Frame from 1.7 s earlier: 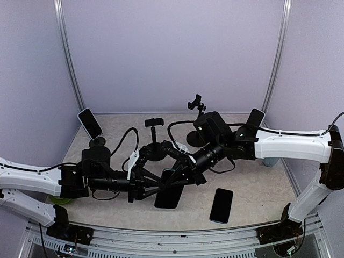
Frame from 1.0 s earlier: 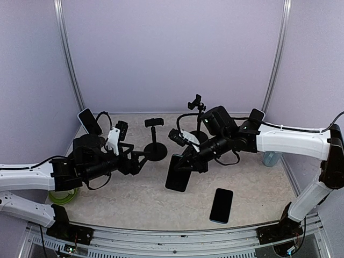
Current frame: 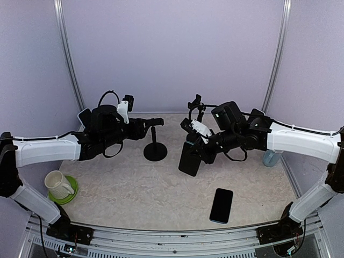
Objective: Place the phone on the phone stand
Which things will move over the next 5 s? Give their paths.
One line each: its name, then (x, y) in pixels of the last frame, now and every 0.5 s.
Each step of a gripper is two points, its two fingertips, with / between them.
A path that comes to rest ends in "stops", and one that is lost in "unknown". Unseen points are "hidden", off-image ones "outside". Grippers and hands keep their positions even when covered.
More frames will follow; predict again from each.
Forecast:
black smartphone: (190, 159) (191, 160) (191, 162) (191, 163) (191, 163) (191, 163) (188, 162) (187, 160) (188, 157) (191, 148) (193, 144)
black clamp phone stand: (155, 141) (155, 141) (155, 141) (155, 141) (155, 141) (155, 142) (164, 155) (172, 172) (174, 179) stops
robot's left gripper: (138, 121)/(150, 122) (139, 120)/(148, 121) (142, 122)/(149, 123) (144, 120)/(149, 122) (145, 124)/(150, 125) (146, 125)/(149, 125) (152, 133)/(154, 134) (163, 149)/(164, 151) (165, 154)/(167, 159) (159, 150)/(162, 159) (157, 152)/(157, 162)
robot's right gripper: (187, 154)/(188, 153) (187, 156)/(188, 155) (188, 157)/(188, 156) (188, 158)/(189, 157) (188, 158)/(189, 157) (188, 158)/(188, 157) (186, 160)/(187, 158) (184, 154)/(184, 152) (186, 152)/(186, 151) (189, 144)/(189, 142) (194, 138)/(194, 136)

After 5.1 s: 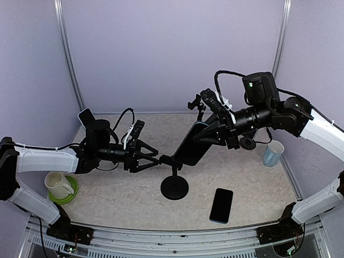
black smartphone: (193, 144) (193, 143) (193, 143) (192, 144) (186, 147) (175, 153) (171, 160) (171, 163) (171, 165) stops
robot's left gripper: (157, 153)/(158, 162) (162, 154)/(161, 162) (164, 154)/(162, 161) (164, 158)/(163, 162) stops
robot's right gripper: (194, 138)/(194, 136) (194, 138)/(194, 136) (194, 137)/(194, 135) (193, 138)/(193, 136) (186, 143)/(185, 141) (171, 146)/(170, 144) (168, 155)/(167, 154) (166, 158)/(166, 157) (168, 160)/(168, 159) stops

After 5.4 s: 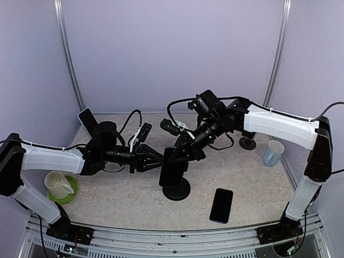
black smartphone: (173, 167) (173, 167) (173, 164) (173, 162) (174, 162) (174, 163) (173, 163) (173, 163) (173, 163) (173, 161) (172, 158)
robot's right gripper: (171, 162)/(171, 161) (172, 162)/(172, 161) (173, 158)/(173, 157) (171, 158)/(171, 157) (171, 158)/(171, 157) (171, 159)/(171, 158) (170, 160)/(170, 159) (169, 160)/(169, 159) (169, 160)/(169, 159) (167, 164)/(169, 156) (170, 163)/(176, 145)

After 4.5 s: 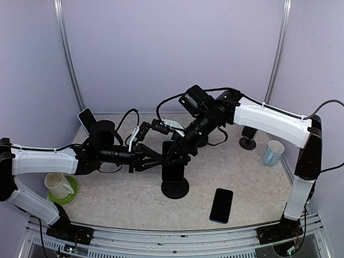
black smartphone: (173, 161) (172, 157) (172, 157) (169, 152) (165, 143) (161, 132) (160, 117) (157, 108) (153, 102) (153, 105) (152, 105)
black clamp phone stand: (175, 178) (172, 174) (171, 173) (168, 169) (164, 161) (160, 151) (160, 136) (160, 126) (156, 119) (157, 123) (156, 123)
robot's left gripper: (162, 158)/(162, 161) (162, 155)/(163, 158) (161, 155)/(162, 158) (159, 155)/(160, 157) (156, 145)/(158, 147) (150, 130)/(151, 131) (151, 113)/(151, 114) (148, 105)/(148, 105) (144, 99)/(144, 100) (145, 103)/(145, 103) (144, 104)/(144, 104)
robot's right gripper: (167, 164)/(169, 155) (172, 161)/(179, 144) (182, 147)/(191, 133) (181, 159)/(187, 145) (185, 155)/(191, 141) (187, 155)/(193, 140) (190, 162)/(196, 147) (198, 165)/(203, 148) (198, 166)/(204, 149) stops

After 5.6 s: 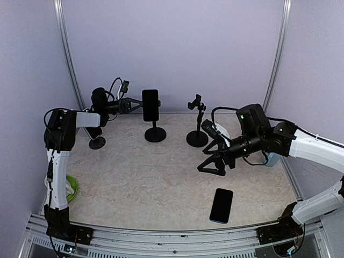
robot's left gripper: (142, 104)/(142, 104) (142, 100)/(141, 101) (140, 101)/(140, 102) (140, 101)/(140, 102) (140, 101)/(142, 102) (140, 101)/(142, 102) (140, 103)/(143, 104) (140, 105)/(143, 106) (144, 108)/(146, 109) stops

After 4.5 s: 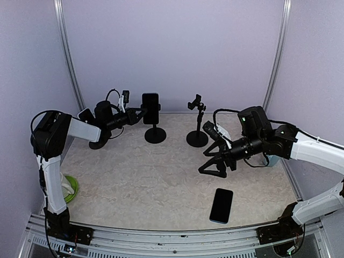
tall black jointed phone stand: (197, 123) (197, 123) (197, 123) (197, 123) (197, 123) (197, 123) (197, 123) (197, 123) (197, 123) (197, 123) (194, 137)
robot's left gripper: (144, 110)/(146, 110) (140, 108)/(146, 108) (134, 100)/(142, 100) (130, 100)/(142, 101) (135, 117)/(149, 120) (140, 133)/(155, 139) (135, 137)/(149, 144) (134, 140)/(148, 148) (134, 143)/(148, 152) (134, 145)/(148, 154) (139, 147)/(151, 160)
robot's right gripper: (200, 170)/(205, 154) (200, 171)/(205, 155) (201, 166)/(211, 150) (209, 148)/(226, 138) (211, 131)/(228, 124) (204, 117)/(217, 111) (201, 110)/(210, 106) (197, 112)/(202, 108) (197, 108)/(201, 105) (196, 109)/(199, 107) (195, 121)/(197, 118)

